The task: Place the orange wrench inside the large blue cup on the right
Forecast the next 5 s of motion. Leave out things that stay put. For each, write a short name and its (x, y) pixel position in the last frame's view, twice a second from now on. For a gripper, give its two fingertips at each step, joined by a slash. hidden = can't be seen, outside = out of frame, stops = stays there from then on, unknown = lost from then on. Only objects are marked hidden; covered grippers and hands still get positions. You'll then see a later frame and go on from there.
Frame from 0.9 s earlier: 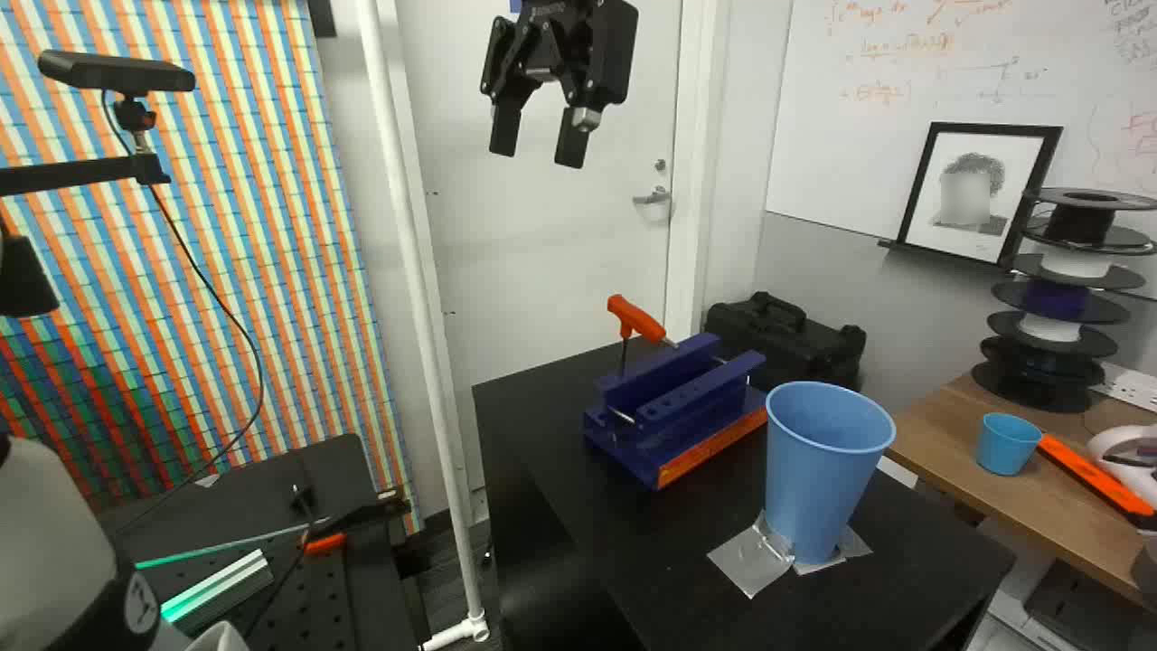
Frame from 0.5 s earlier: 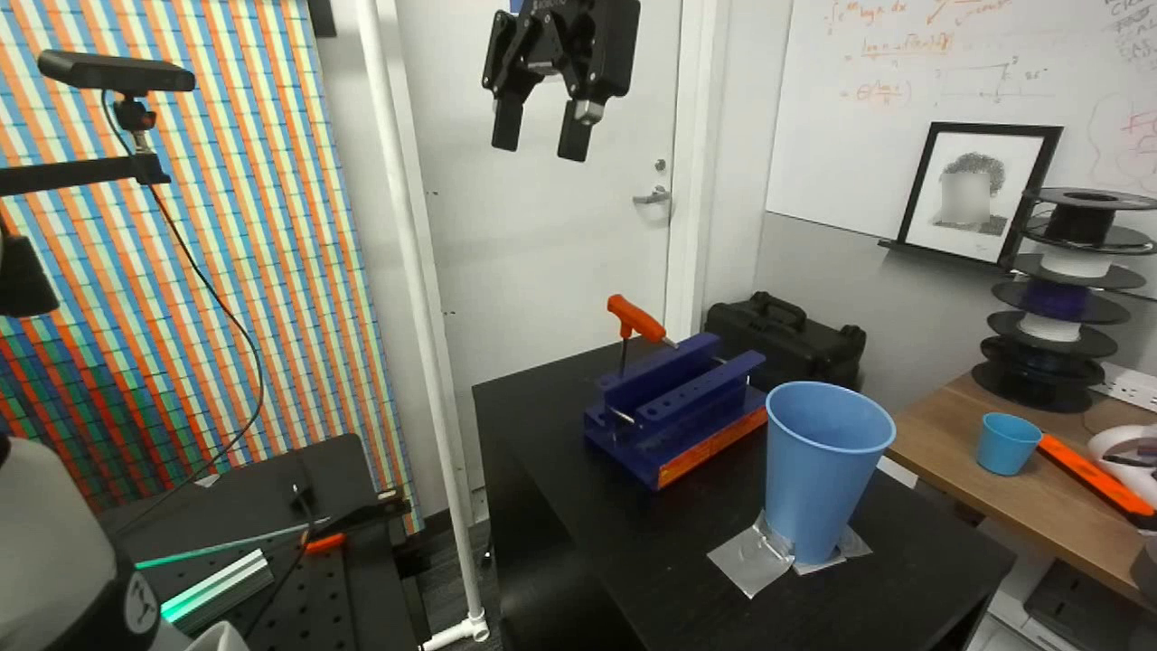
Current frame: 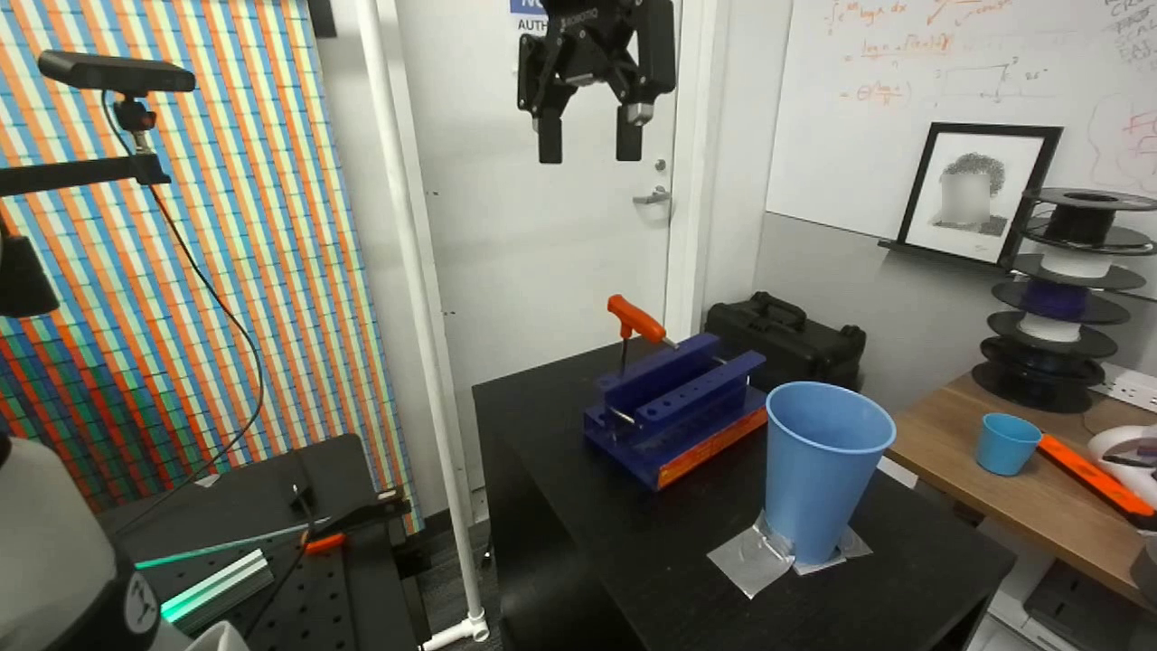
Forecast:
orange T-handle wrench: (629, 347) (629, 347) (629, 347) (629, 347) (629, 347) (631, 347) (642, 341) (648, 328) (654, 290) (683, 211) (740, 188)
blue and orange tool rack: (676, 411) (676, 411) (676, 411) (676, 411) (676, 411) (676, 411) (689, 404) (691, 403) stops
gripper: (630, 162)/(556, 166) (654, 216)/(581, 224) (619, 265)/(539, 259) (635, 301)/(542, 300) (666, 307)/(575, 315) (685, 313)/(622, 321) (655, 324)/(637, 326) (654, 320)/(636, 322) (661, 278)/(643, 279) (691, 180)/(669, 183) (763, 142)/(733, 148)

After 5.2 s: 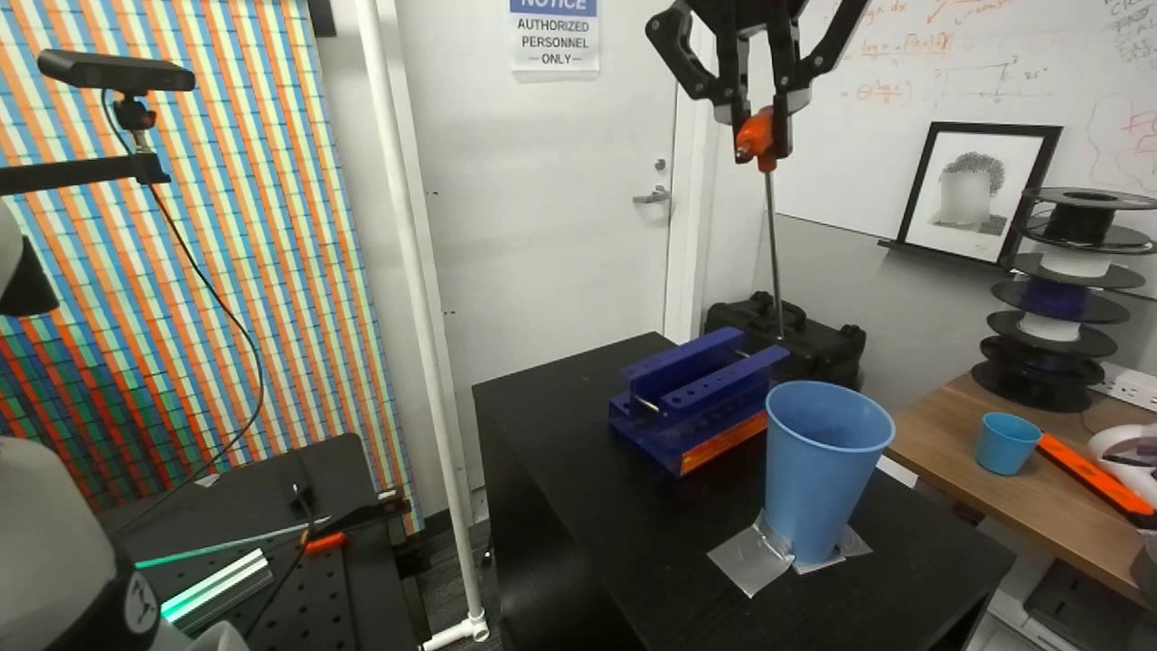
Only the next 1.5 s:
orange T-handle wrench: (765, 192) (769, 271) (774, 351) (777, 414)
gripper: (784, 161)/(752, 165) (798, 236)/(767, 236) (837, 253)/(765, 251) (869, 205)/(738, 203)

